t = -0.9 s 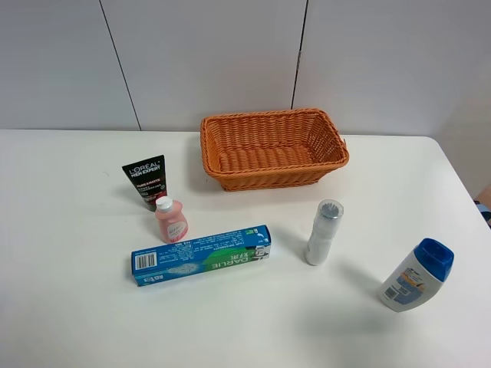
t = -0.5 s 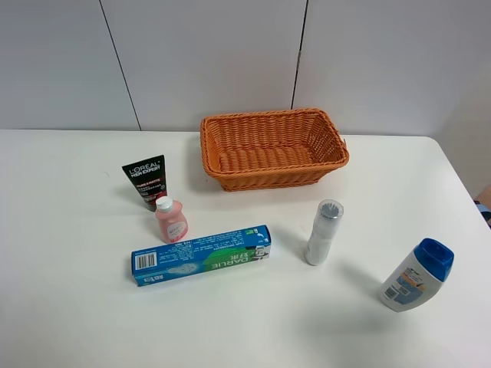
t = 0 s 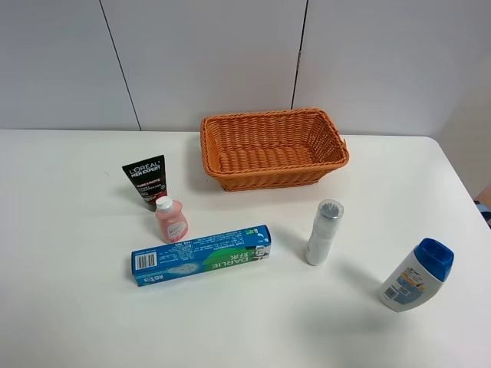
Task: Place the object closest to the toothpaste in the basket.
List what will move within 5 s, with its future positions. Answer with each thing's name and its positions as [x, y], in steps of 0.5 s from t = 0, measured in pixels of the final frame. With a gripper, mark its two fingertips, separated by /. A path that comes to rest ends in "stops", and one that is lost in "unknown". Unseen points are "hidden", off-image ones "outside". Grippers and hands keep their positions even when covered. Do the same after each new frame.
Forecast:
small pink bottle: [171, 220] [171, 220] [171, 220] [171, 220] [171, 220] [170, 220] [168, 218] [165, 217] [191, 157] [222, 80] [248, 132]
black robot gripper: outside [43, 182]/[41, 171] [108, 197]/[108, 186] [172, 228]/[141, 203] [179, 222]/[160, 203] [182, 218]/[172, 203] [182, 217]/[171, 204] [183, 216]/[170, 205] [201, 156]/[196, 142] [230, 82]/[231, 69] [251, 123]/[257, 112]

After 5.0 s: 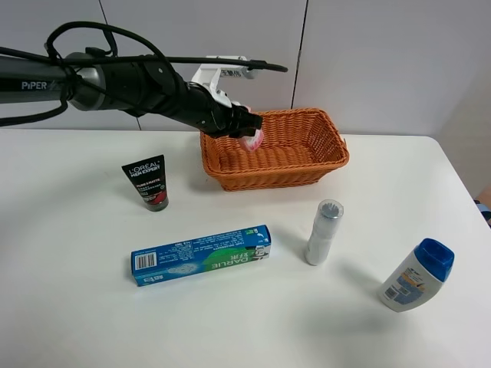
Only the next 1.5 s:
small pink bottle: [246, 130] [274, 157] [279, 163] [279, 163]
black robot gripper: [255, 130]/[261, 120] [200, 35]/[219, 23] outside outside

